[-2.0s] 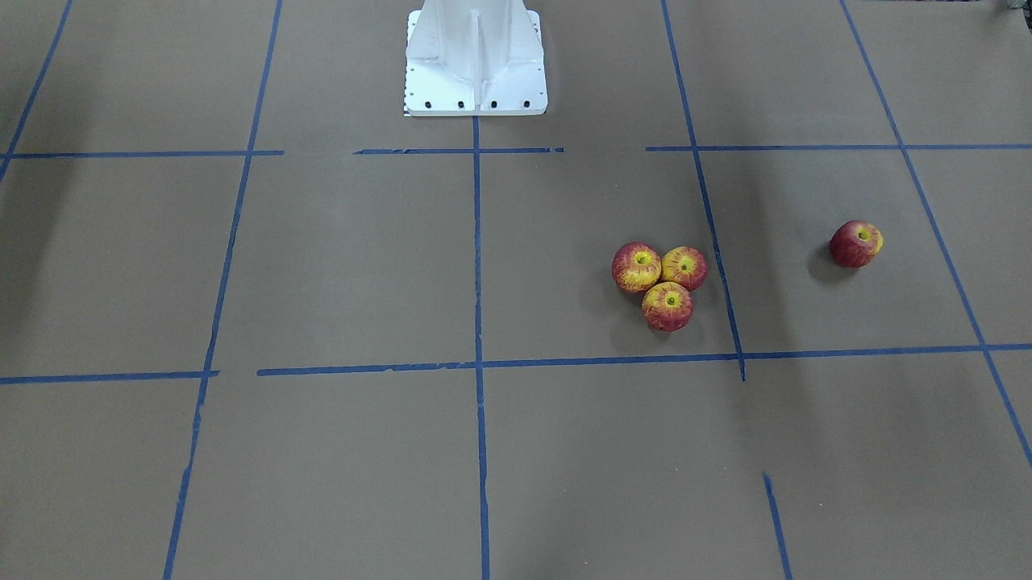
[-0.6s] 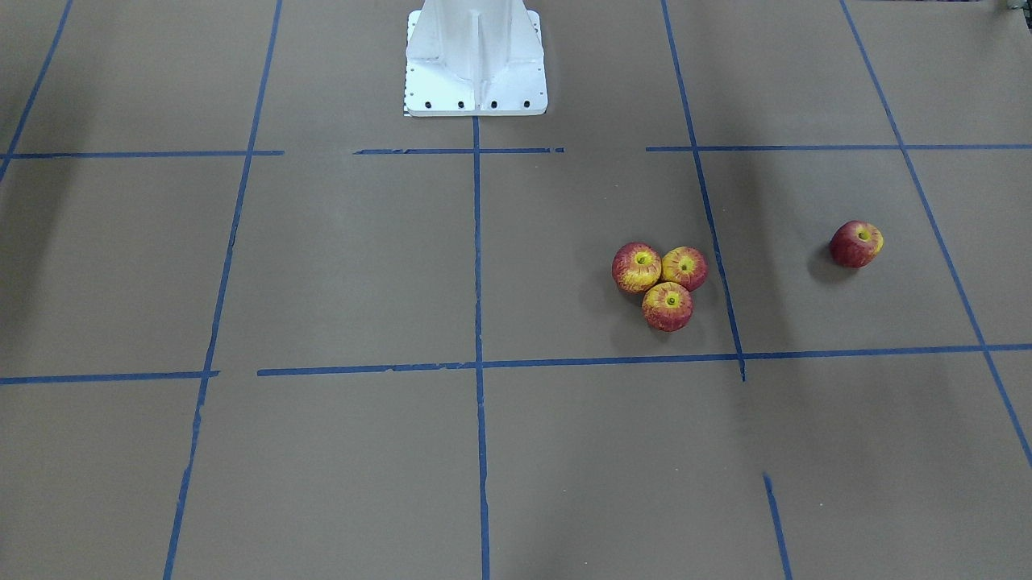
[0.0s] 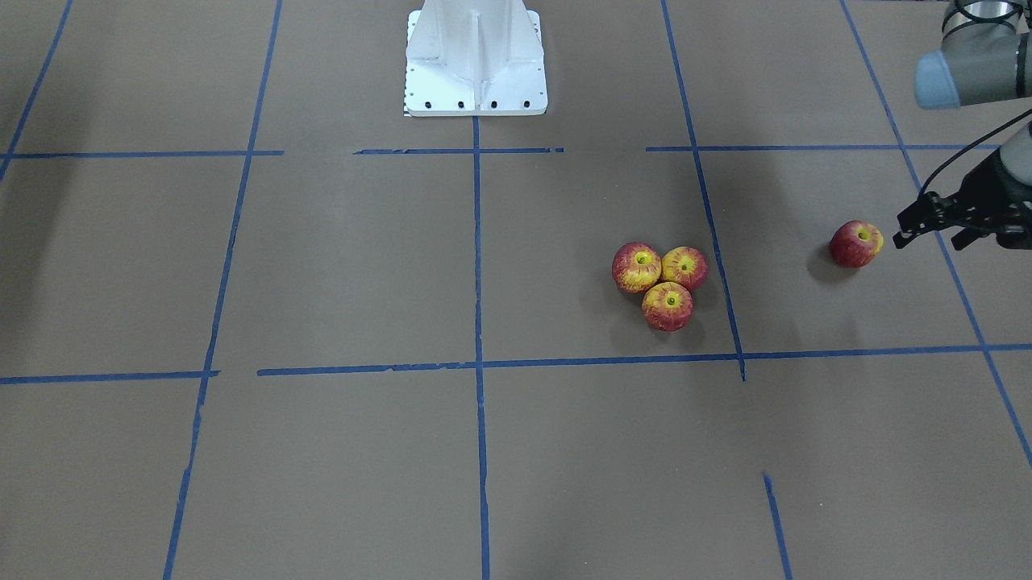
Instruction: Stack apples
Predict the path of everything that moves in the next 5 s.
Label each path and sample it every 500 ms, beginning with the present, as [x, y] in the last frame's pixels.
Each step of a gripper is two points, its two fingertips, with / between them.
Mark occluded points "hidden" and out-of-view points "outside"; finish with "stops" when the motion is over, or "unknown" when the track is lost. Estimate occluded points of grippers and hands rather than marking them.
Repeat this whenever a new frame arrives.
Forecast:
red-yellow apple: [856, 243] [856, 243] [856, 243] [854, 243] [849, 241] [829, 242] [749, 250] [685, 257] [678, 260] stops
robot's left gripper: [950, 247]/[895, 245] [907, 251]/[852, 250] [899, 251]/[844, 250] [888, 248]/[834, 247] [880, 248]/[833, 247] [832, 234]/[793, 231] [749, 250]/[710, 252] [697, 258]/[655, 262] [692, 261]/[651, 267] stops

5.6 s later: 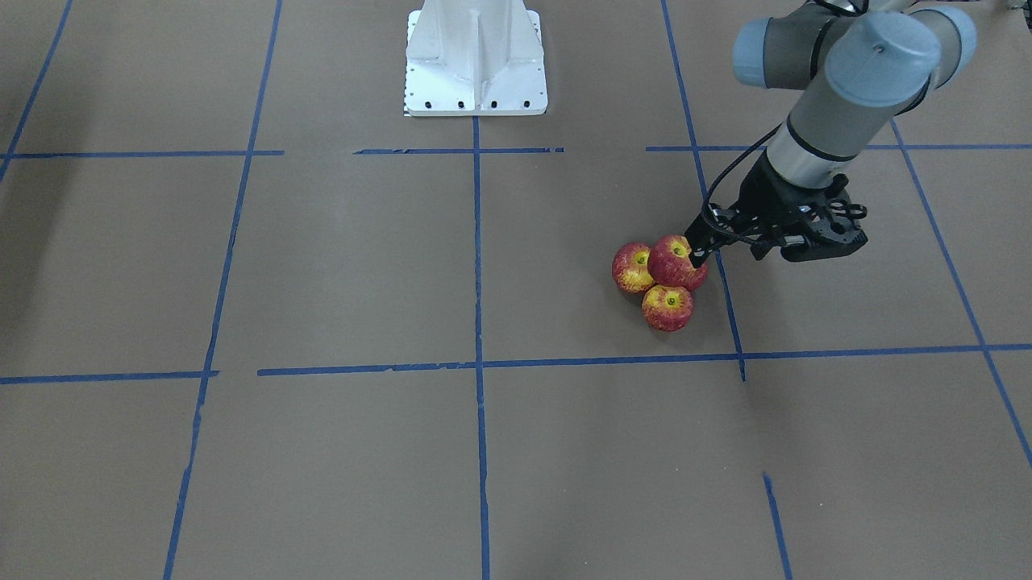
robot's left gripper: [749, 258]/[692, 264] [887, 251]/[822, 252] outside outside outside outside outside stops

